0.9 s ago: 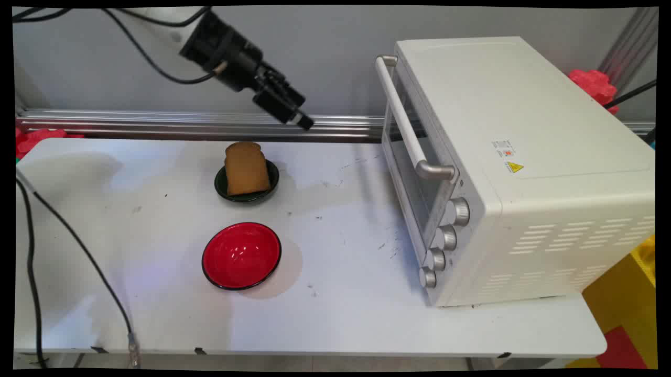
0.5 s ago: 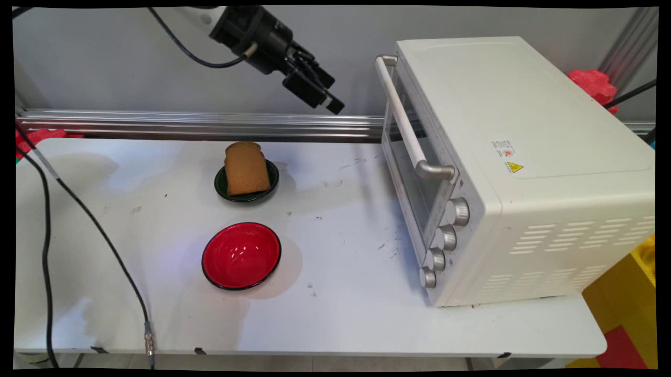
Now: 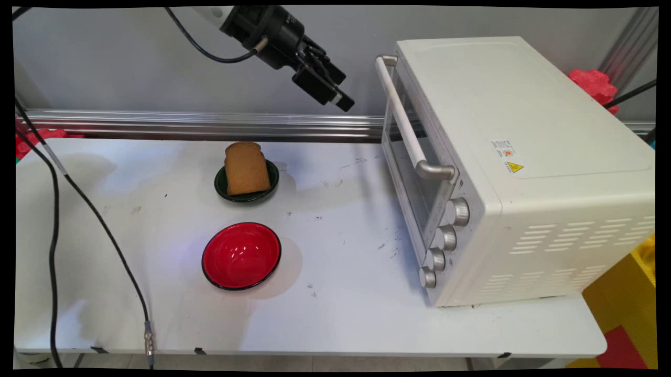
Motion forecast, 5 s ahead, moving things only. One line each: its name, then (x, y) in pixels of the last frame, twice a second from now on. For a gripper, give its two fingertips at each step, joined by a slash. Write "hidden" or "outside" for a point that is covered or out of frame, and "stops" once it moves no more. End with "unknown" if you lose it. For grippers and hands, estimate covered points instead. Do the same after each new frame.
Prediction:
black robot gripper: (349, 106)/(343, 79) (353, 104)/(353, 89) (353, 101)/(356, 96) (369, 88)/(372, 84) (391, 82)/(394, 78) (401, 90)/(404, 86) (407, 98)/(410, 93) (412, 100)/(416, 96) (414, 105)/(417, 100) (408, 112)/(411, 107) (389, 120)/(392, 116)

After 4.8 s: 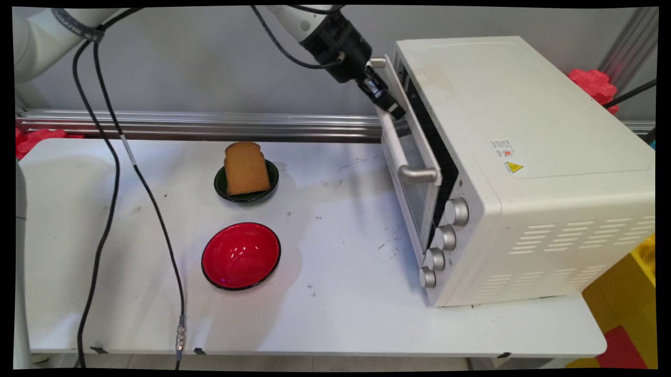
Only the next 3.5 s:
oven door with handle: (405, 153) (391, 156) (377, 161) (369, 165) (363, 169) (358, 173) (354, 177) (350, 182)
black robot gripper: (399, 116)/(403, 112) (374, 126)/(377, 122) (349, 140)/(352, 136) (340, 152)/(343, 148) (329, 161)/(332, 156) (317, 169)/(321, 165) (311, 175)/(314, 171) (304, 178)/(307, 174)

